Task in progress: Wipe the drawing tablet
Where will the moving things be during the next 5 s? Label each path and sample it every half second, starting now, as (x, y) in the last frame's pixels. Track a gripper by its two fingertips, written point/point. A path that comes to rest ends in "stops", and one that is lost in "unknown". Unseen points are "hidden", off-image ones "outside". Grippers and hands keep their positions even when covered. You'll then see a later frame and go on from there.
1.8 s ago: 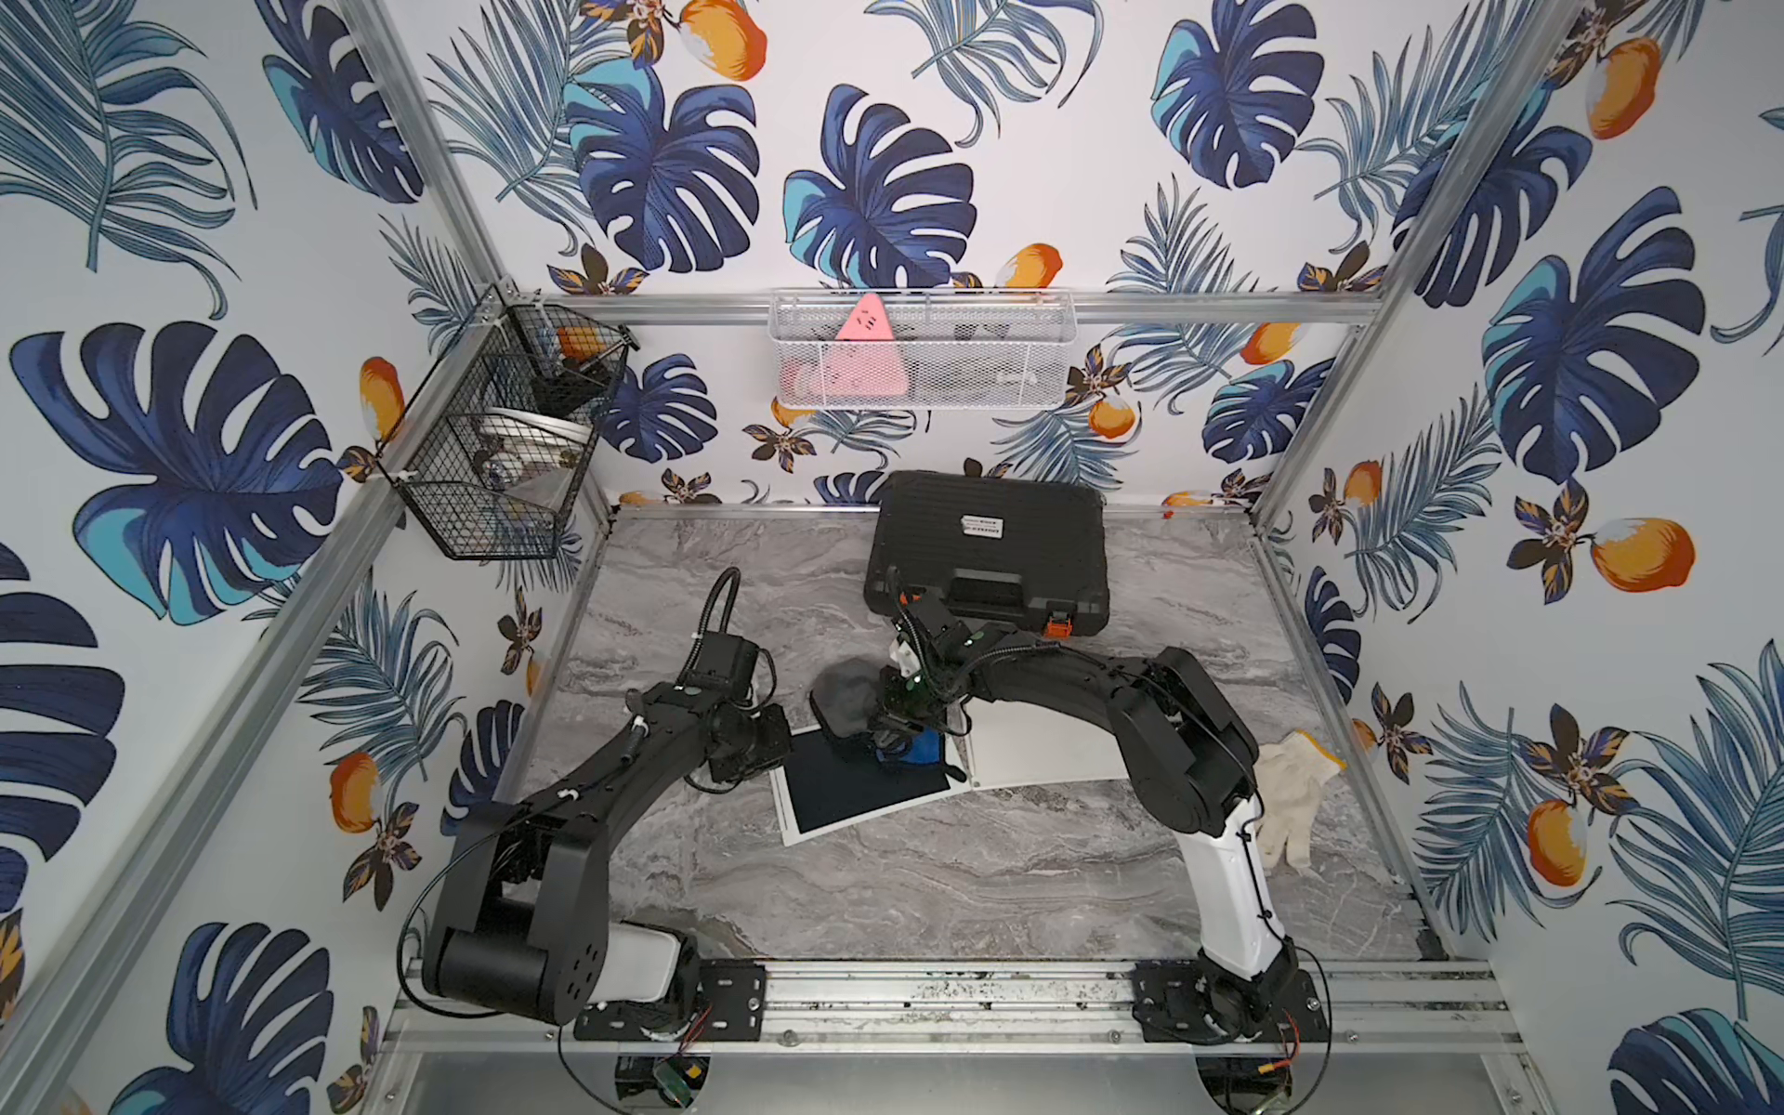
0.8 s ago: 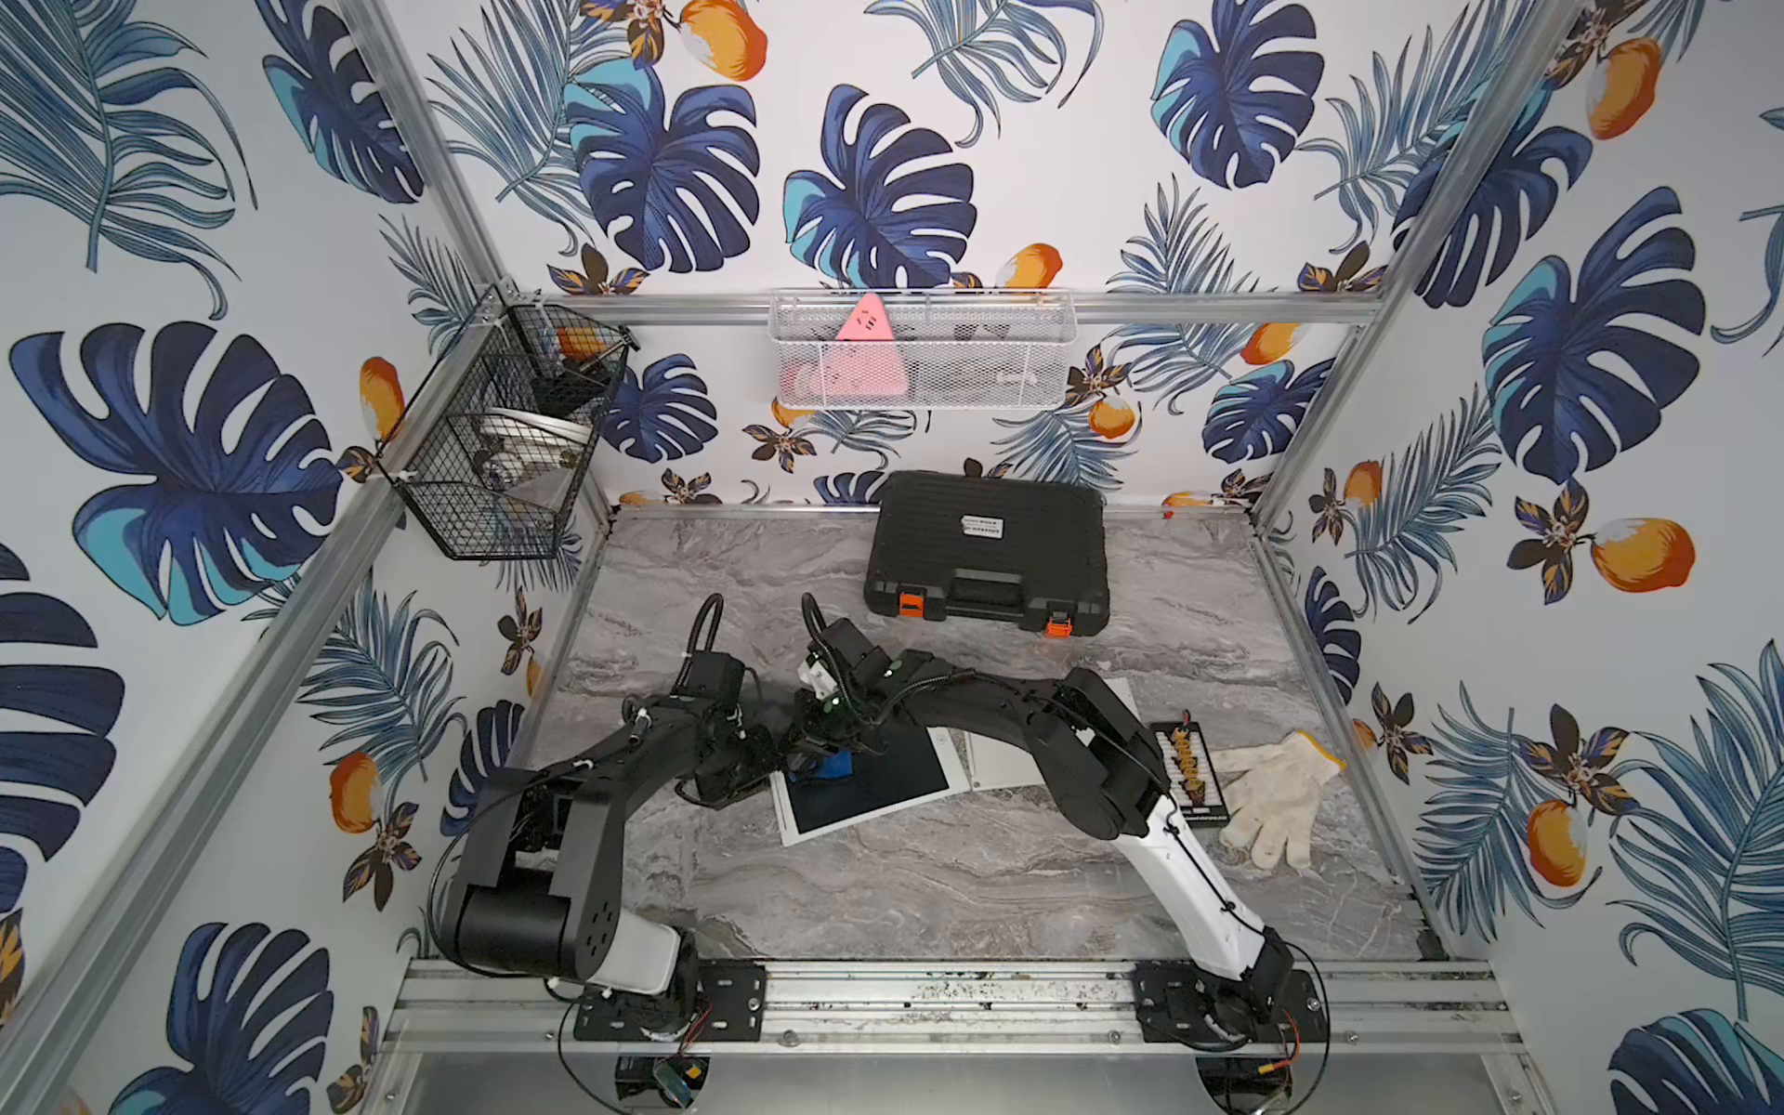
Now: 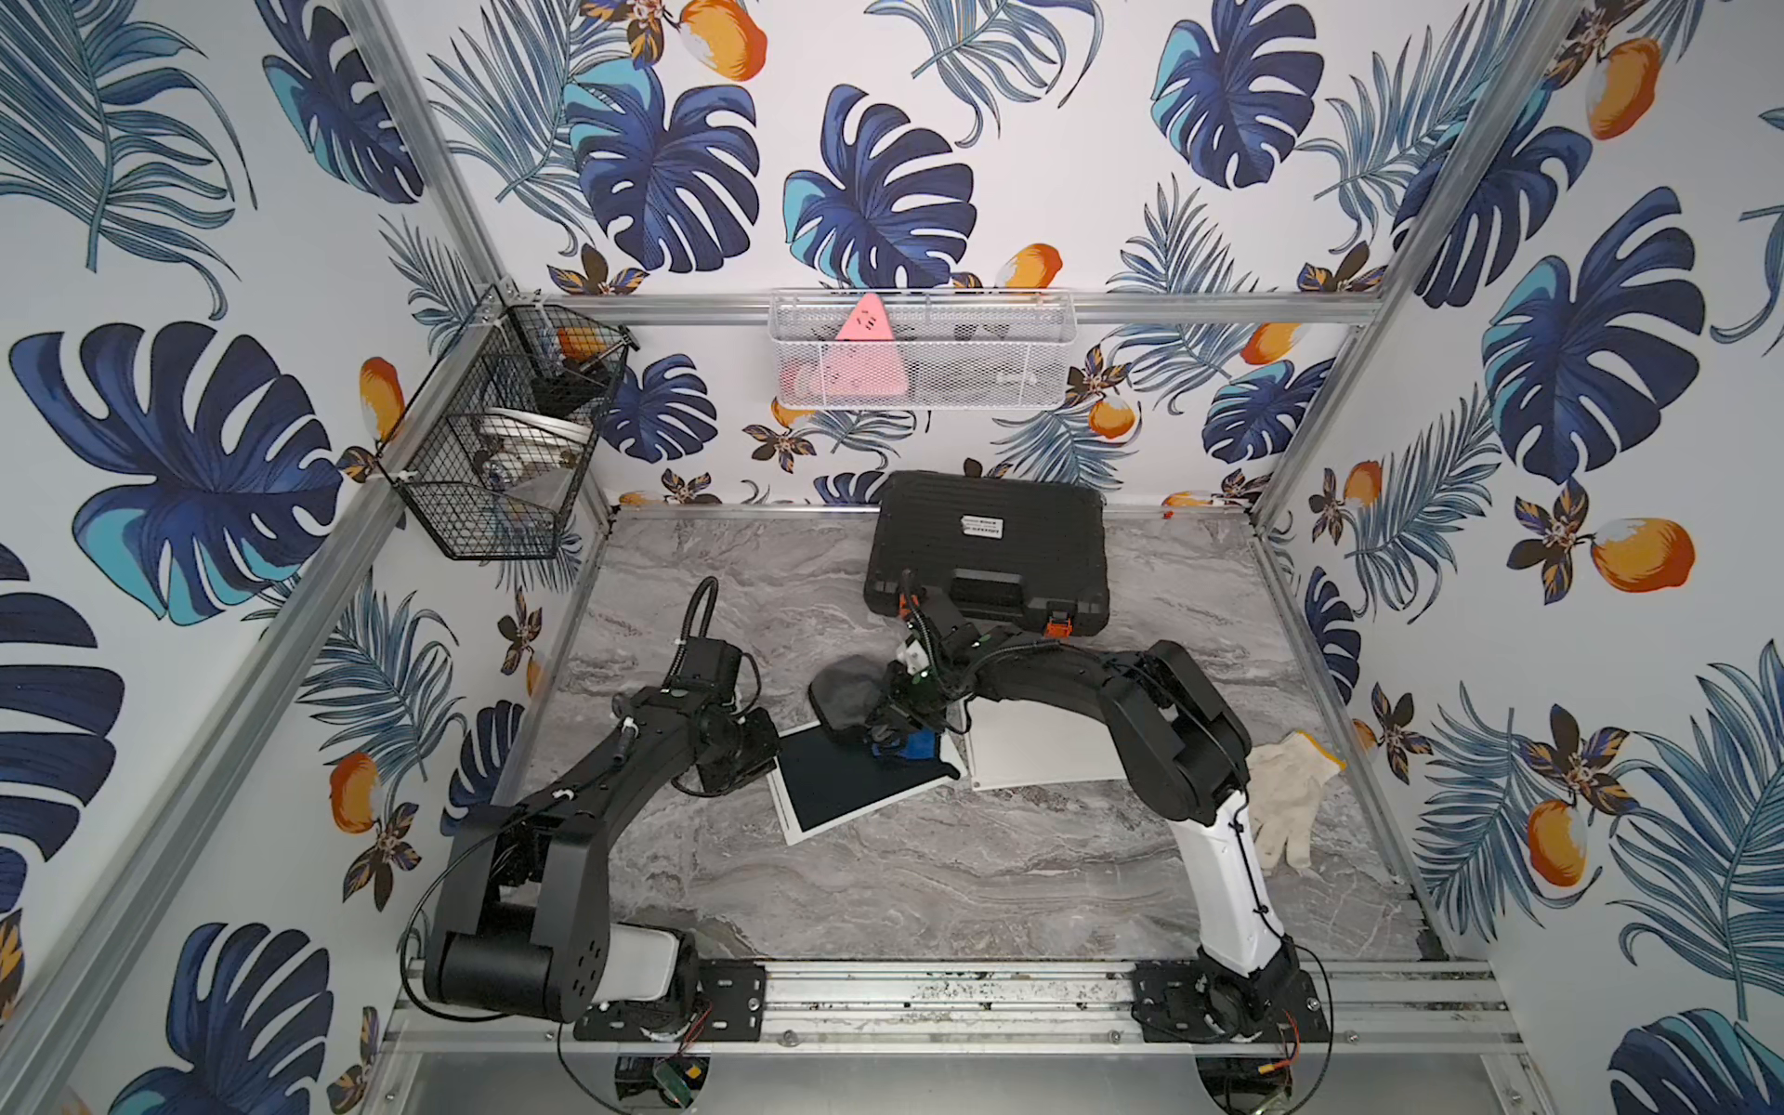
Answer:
blue and grey cloth: (873, 711) (900, 714) (886, 715) (872, 716) (849, 733) (851, 752) (843, 782) (803, 828) (868, 787) (934, 747) (943, 738)
robot's right gripper: (872, 719)/(874, 720) (892, 725)/(895, 726) (874, 737)/(876, 738) (870, 738)/(872, 739) (868, 739)/(871, 740) (786, 795)/(789, 796) (872, 782)/(875, 783) (777, 832)/(780, 833) (848, 789)/(850, 791) (916, 752)/(918, 753) (811, 788)/(813, 789)

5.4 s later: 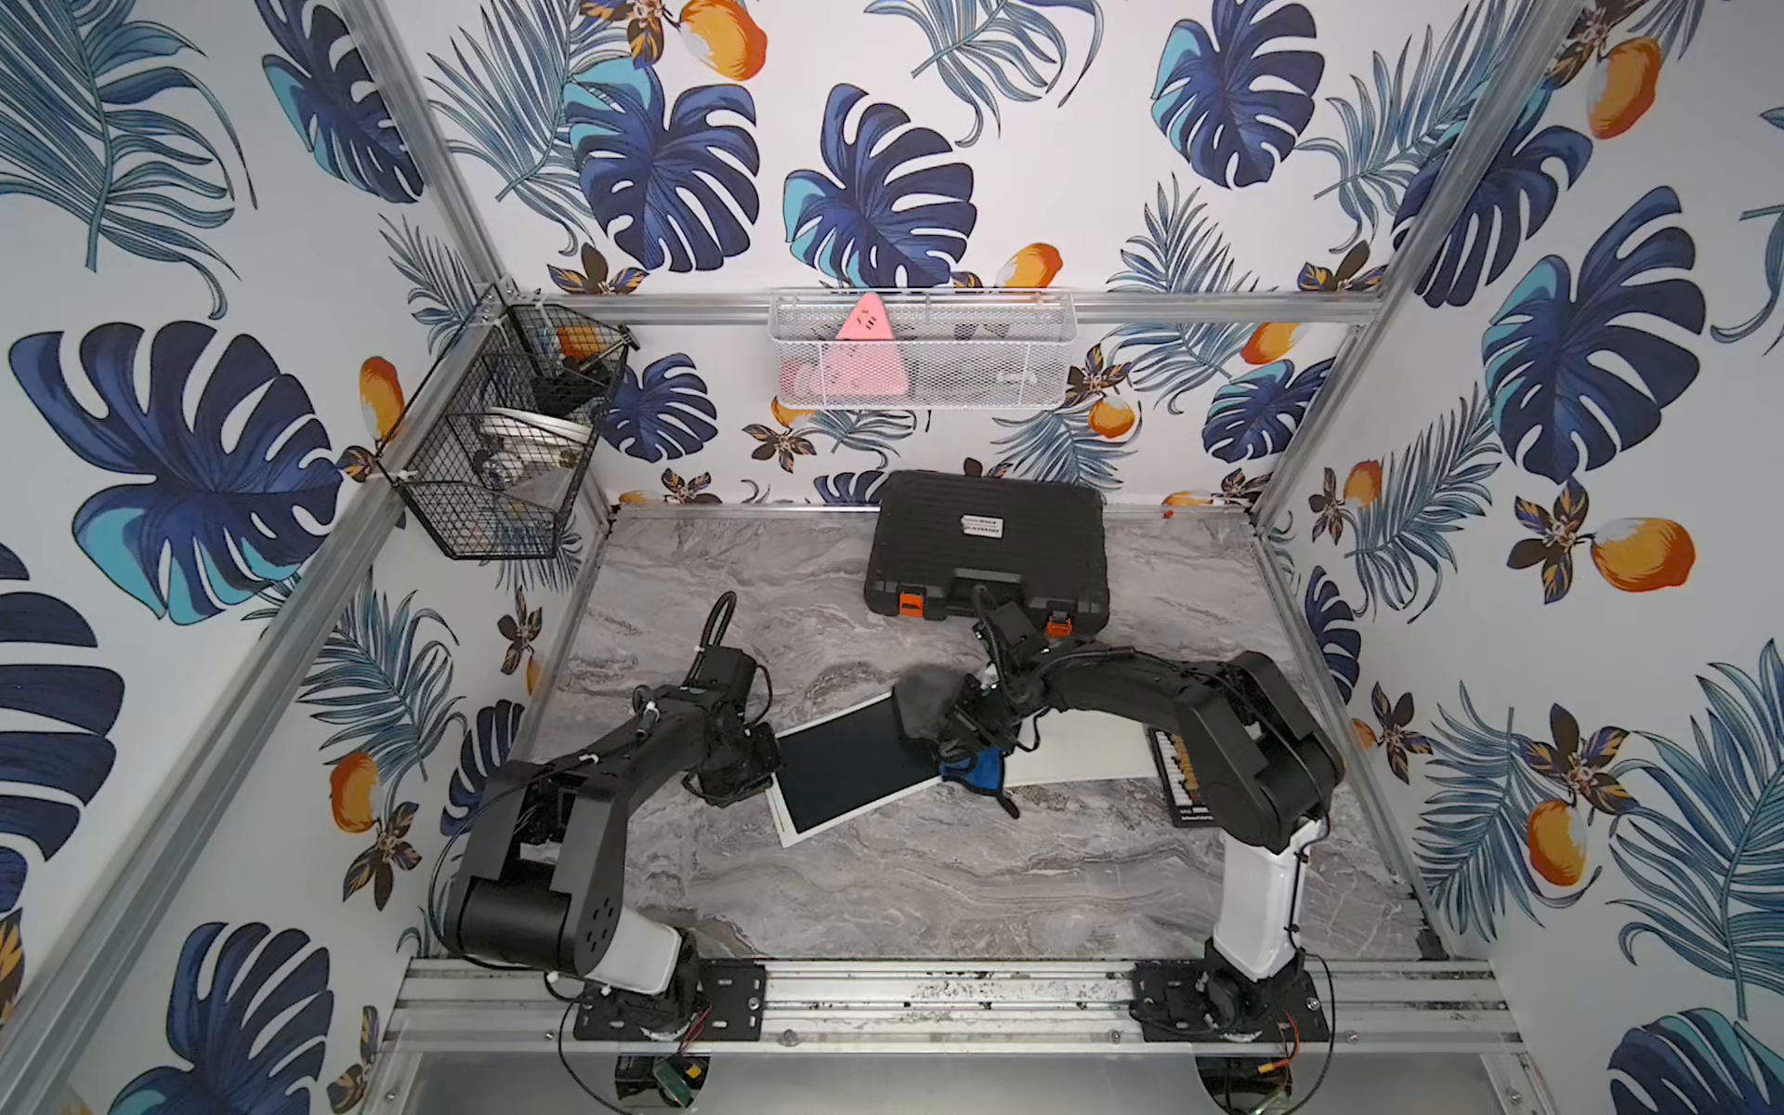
blue and grey cloth: (951, 730) (1019, 735) (1088, 740) (1142, 744) (1135, 740) stops
white work glove: (1279, 797) (1292, 800) (1305, 803) (1309, 797) (1275, 752) (1240, 707) (1213, 673) (1198, 659) (1187, 651) stops
small black tray with orange parts: (1190, 772) (1206, 773) (1222, 774) (1234, 771) (1231, 754) (1228, 737) (1225, 725) hidden hidden hidden hidden
robot's left gripper: (765, 789)/(768, 788) (764, 784)/(768, 782) (753, 788)/(776, 776) (751, 777)/(791, 756) (752, 775)/(792, 754) (752, 775)/(792, 753) (741, 783)/(789, 754) (750, 797)/(803, 753) (758, 813)/(809, 768) (764, 815)/(814, 766) (771, 826)/(819, 775)
robot's right gripper: (942, 739)/(944, 740) (1072, 706)/(1080, 711) (1075, 675)/(1119, 694) (1240, 724)/(1292, 766) (1272, 757)/(1309, 806) (1195, 692)/(1235, 724) (1136, 591)/(1183, 617) (966, 681)/(1011, 695) (913, 700)/(950, 716) (908, 714)/(937, 729) (919, 720)/(942, 739)

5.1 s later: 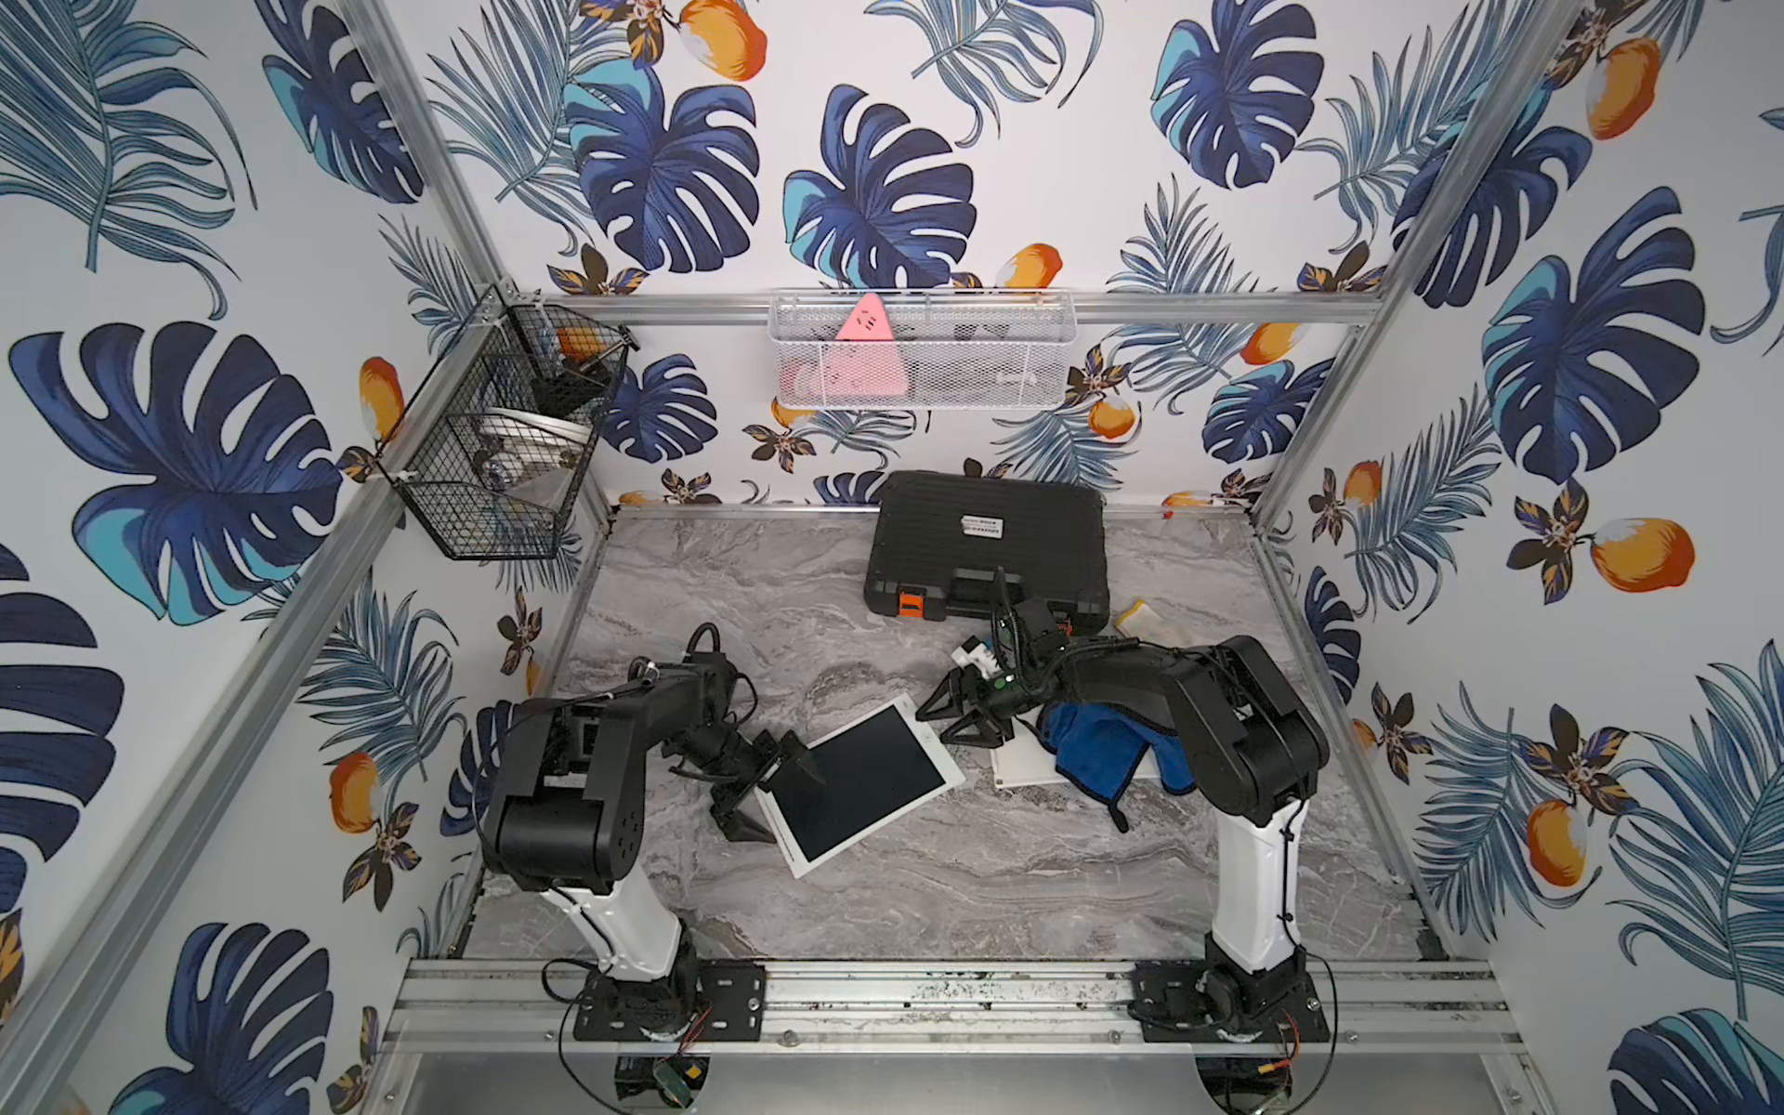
white drawing tablet with dark screen: (856, 783) (858, 780) (861, 778) (870, 768) (884, 749) (885, 735) (885, 725) (903, 697) (903, 682) (875, 715) (864, 766)
robot's left gripper: (775, 839)/(823, 785) (775, 831)/(824, 779) (768, 822)/(819, 772) (776, 791)/(826, 747) (787, 773)/(834, 729) (791, 761)/(837, 720) (792, 761)/(838, 720) (789, 735)/(835, 700) (745, 707)/(799, 668) (695, 696)/(757, 656) (689, 727)/(751, 685)
robot's right gripper: (918, 716)/(939, 735) (941, 726)/(966, 740) (908, 724)/(933, 733) (924, 734)/(946, 748) (932, 715)/(944, 728) (934, 698)/(941, 706) (937, 691)/(939, 695) (944, 681)/(945, 682) (960, 664)/(963, 663) (881, 752)/(883, 749) (881, 803)/(881, 800)

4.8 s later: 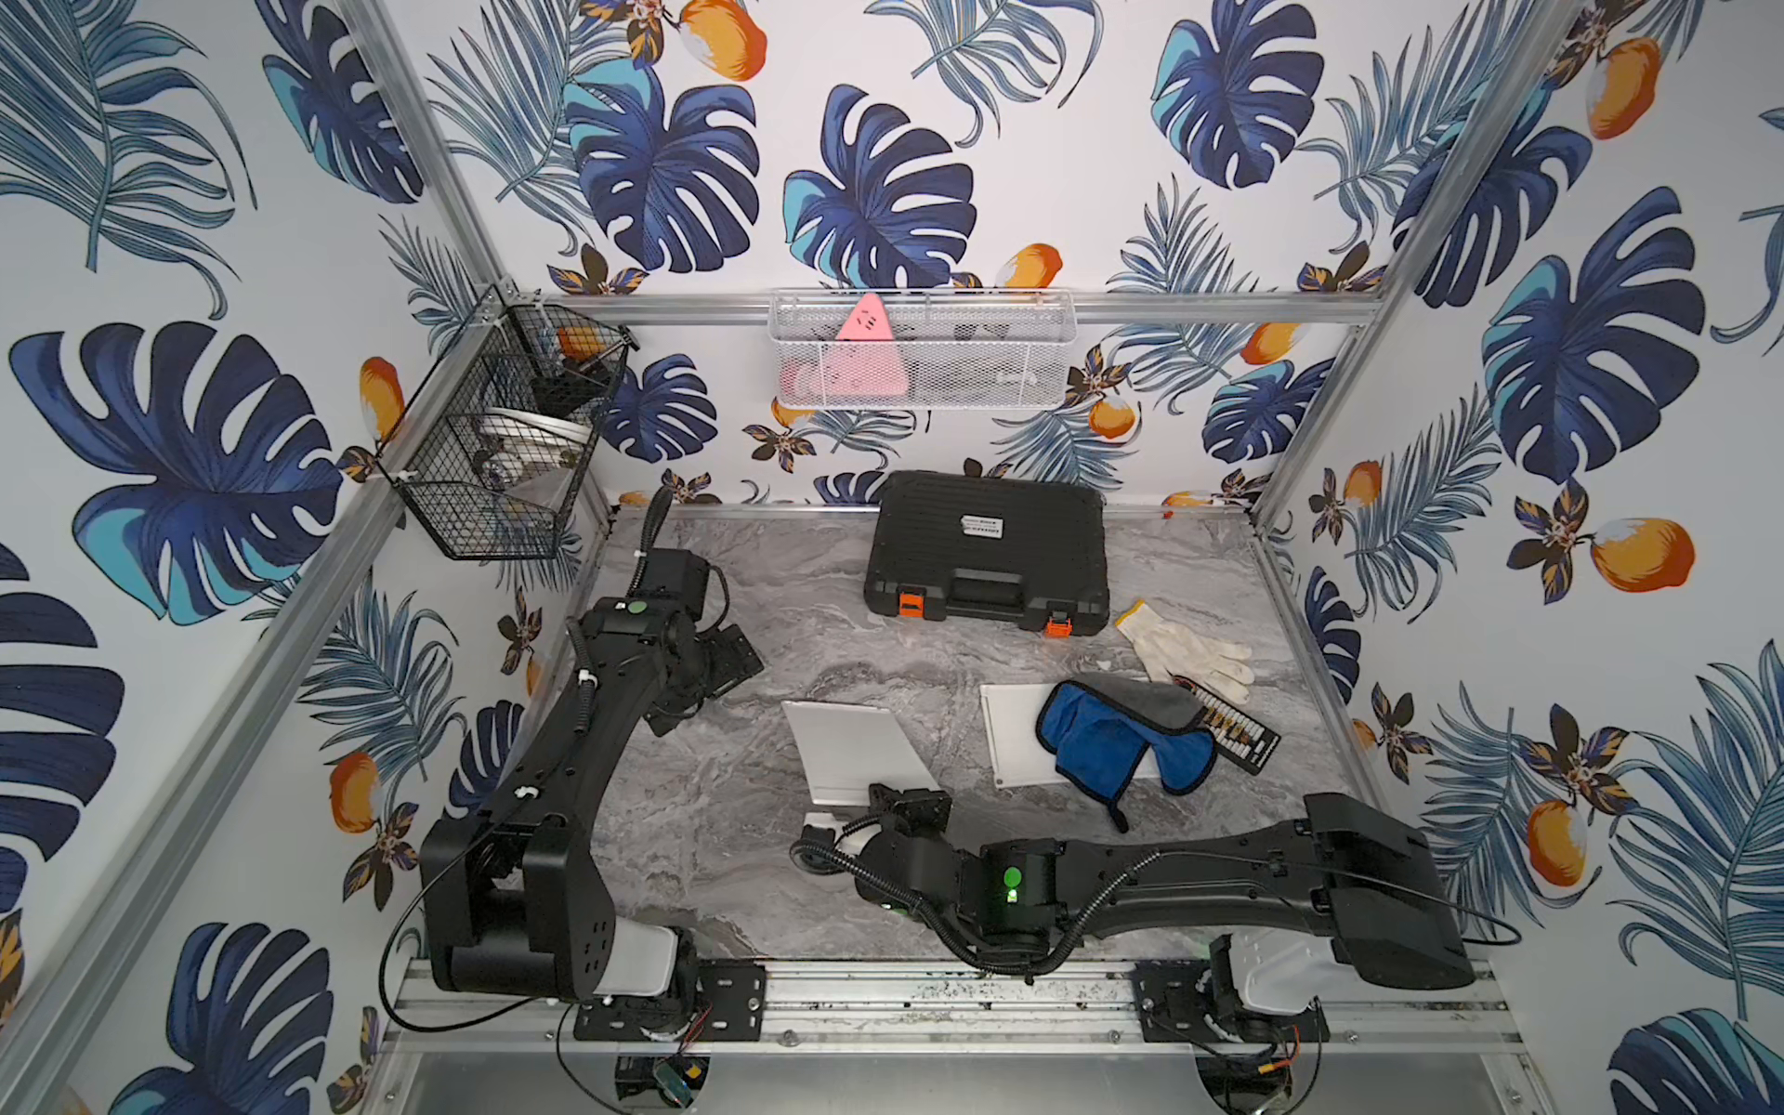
white drawing tablet with dark screen: (859, 758) (871, 777) (881, 792) (881, 792) (875, 788) (859, 780) stops
blue and grey cloth: (1126, 736) (1126, 736) (1126, 736) (1126, 736) (1126, 736) (1126, 736) (1126, 736) (1123, 736) (1107, 744) (1083, 758) (1079, 761)
robot's left gripper: (684, 709)/(747, 668) (704, 745)/(765, 703) (746, 775)/(805, 734) (792, 865)/(852, 822) (840, 883)/(899, 845) (885, 838)/(941, 804) (865, 796)/(924, 763) (820, 793)/(877, 757) (815, 800)/(872, 764) (814, 800)/(871, 764) (789, 787)/(847, 751)
robot's right gripper: (876, 788)/(876, 785) (895, 841)/(893, 827) (910, 810)/(935, 749) (916, 708)/(963, 711) (858, 707)/(899, 718) (856, 687)/(895, 697) (1161, 660)/(1206, 689) (1181, 690)/(1184, 692) (1074, 738)/(1076, 739) (1100, 717)/(1103, 718) (1030, 742)/(1076, 752)

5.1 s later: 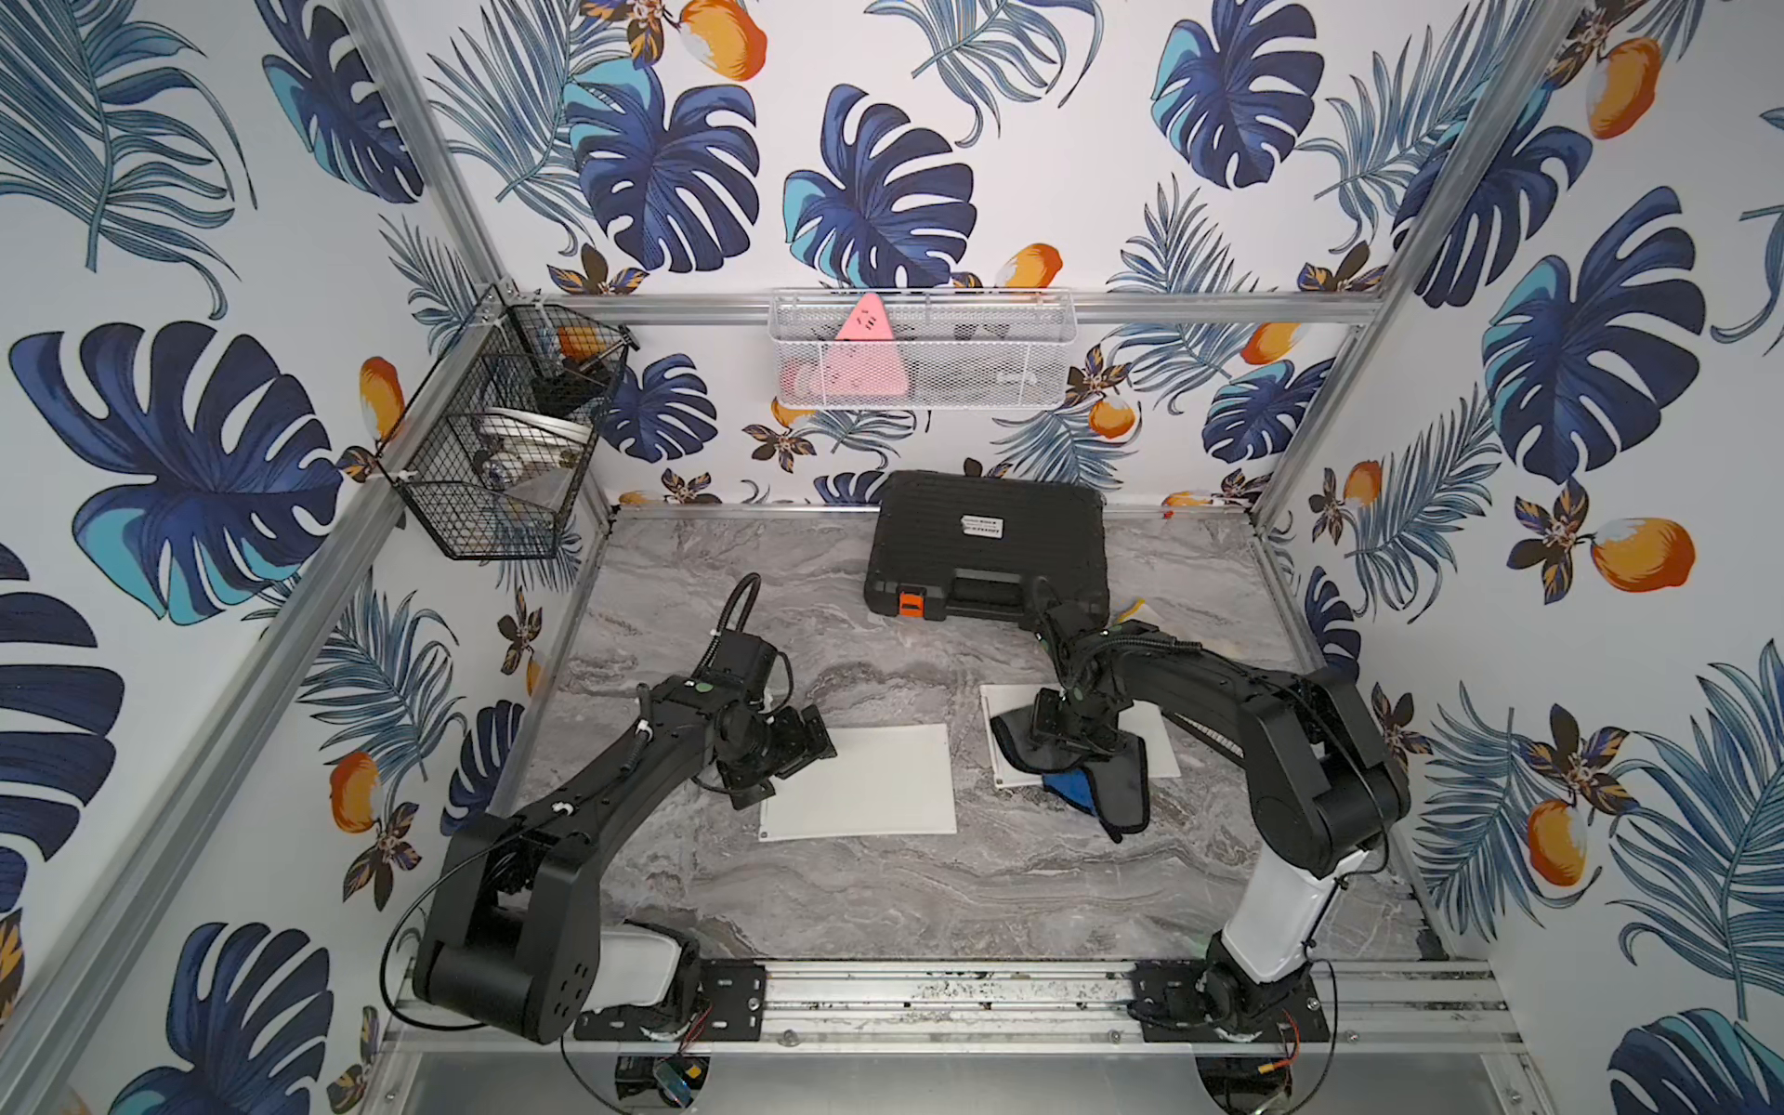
blue and grey cloth: (1079, 761) (1011, 764) (937, 768) (877, 768) (919, 750) (858, 744) (918, 725) (851, 788) (842, 813) (911, 774) (884, 736)
robot's left gripper: (777, 785)/(834, 750) (745, 782)/(788, 758) (755, 788)/(775, 778) (757, 791)/(771, 783) (763, 789)/(773, 783) (774, 783)/(783, 777) stops
robot's right gripper: (1035, 745)/(1074, 753) (1032, 719)/(1036, 720) (924, 753)/(928, 753) (832, 762)/(836, 762) (923, 740)/(927, 741) (809, 740)/(813, 741) (918, 701)/(922, 702) (823, 782)/(826, 782) (849, 782)/(853, 783) (900, 750)/(904, 751) (853, 718)/(857, 719)

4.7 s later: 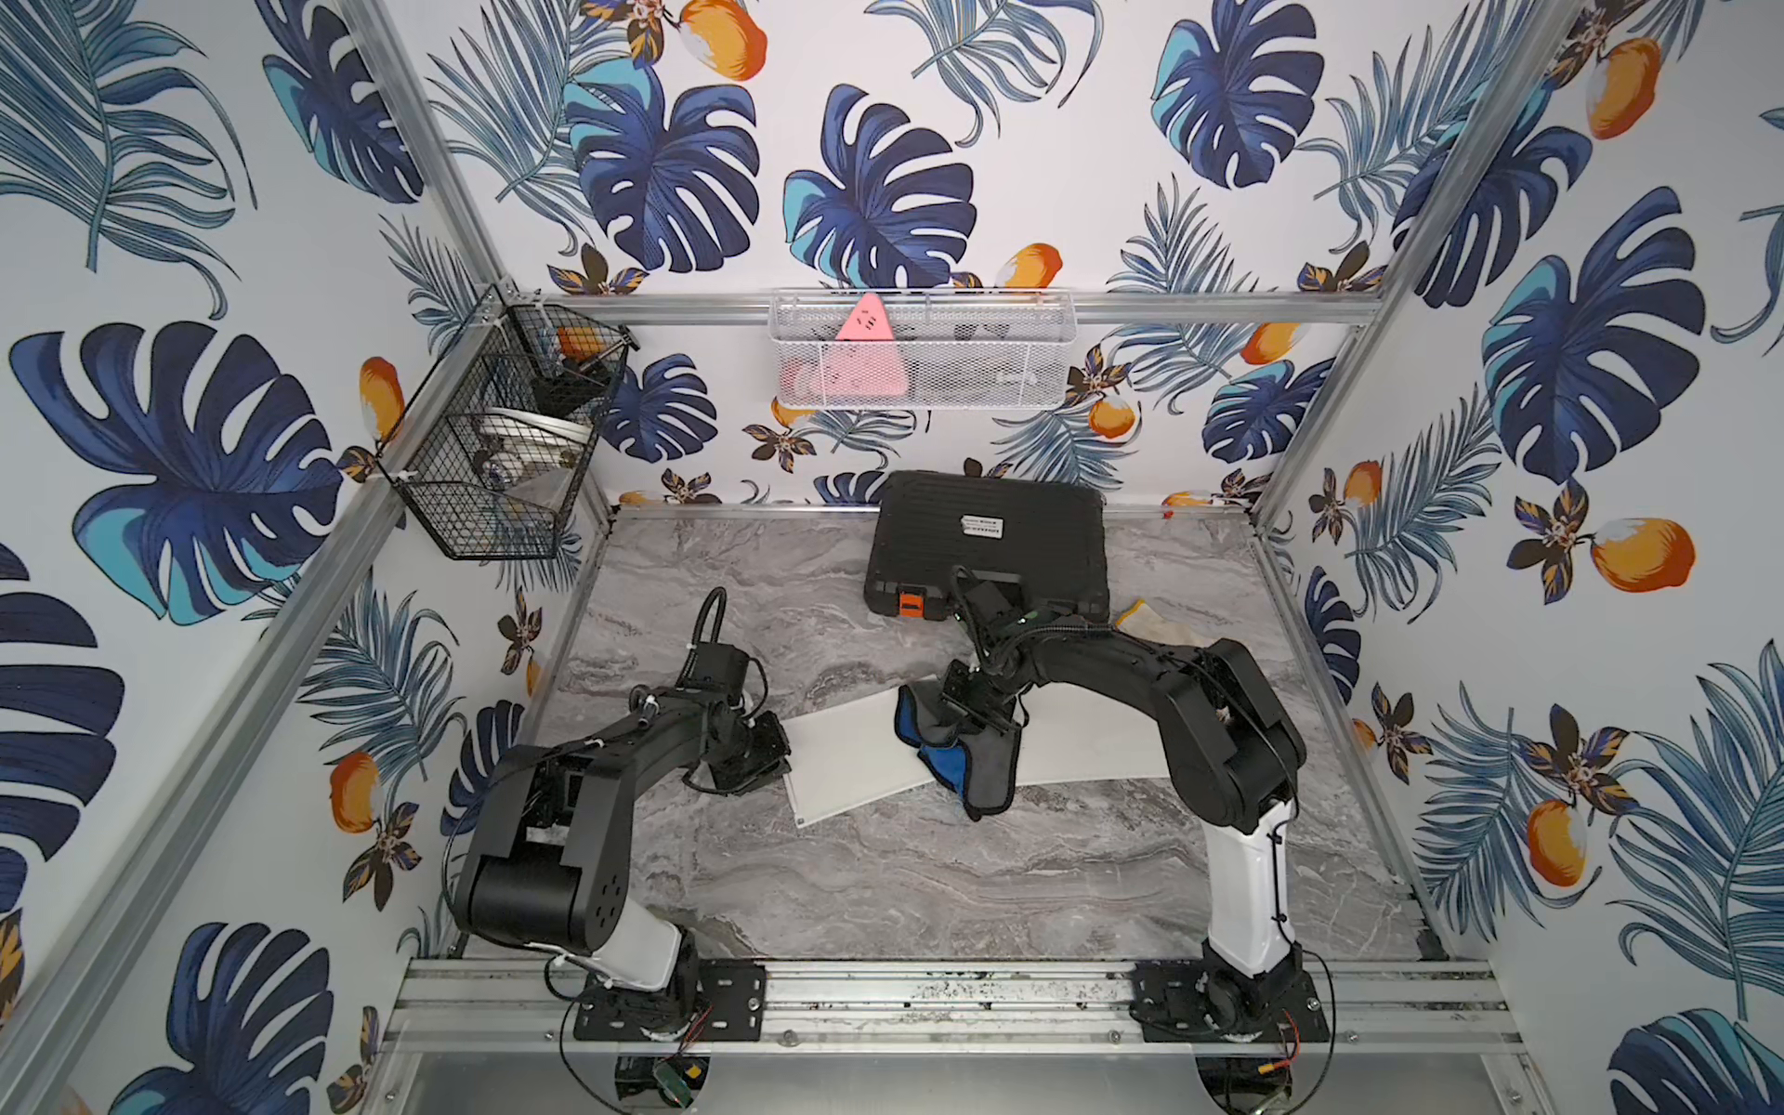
blue and grey cloth: (959, 741) (833, 733) (948, 694) (900, 725) (984, 677) (993, 707) (1001, 737) (1015, 752) (1036, 743) (1058, 735) (1054, 732)
small black tray with orange parts: hidden (1221, 722) (1221, 722) (1260, 730) stops
robot's left gripper: (780, 779)/(788, 774) (780, 779)/(789, 774) (778, 778)/(786, 772) (774, 777)/(782, 771) (752, 773)/(760, 767) (709, 753)/(756, 726) (750, 760)/(815, 734) (753, 805)/(805, 784) stops
robot's right gripper: (940, 725)/(944, 727) (816, 724)/(819, 726) (942, 682)/(945, 684) (889, 716)/(893, 717) (974, 666)/(977, 666) (1057, 653)/(1062, 654) (1113, 756)/(1117, 758) (942, 711)/(946, 711) (960, 652)/(964, 652) (1082, 702)/(1086, 703) (919, 723)/(922, 724)

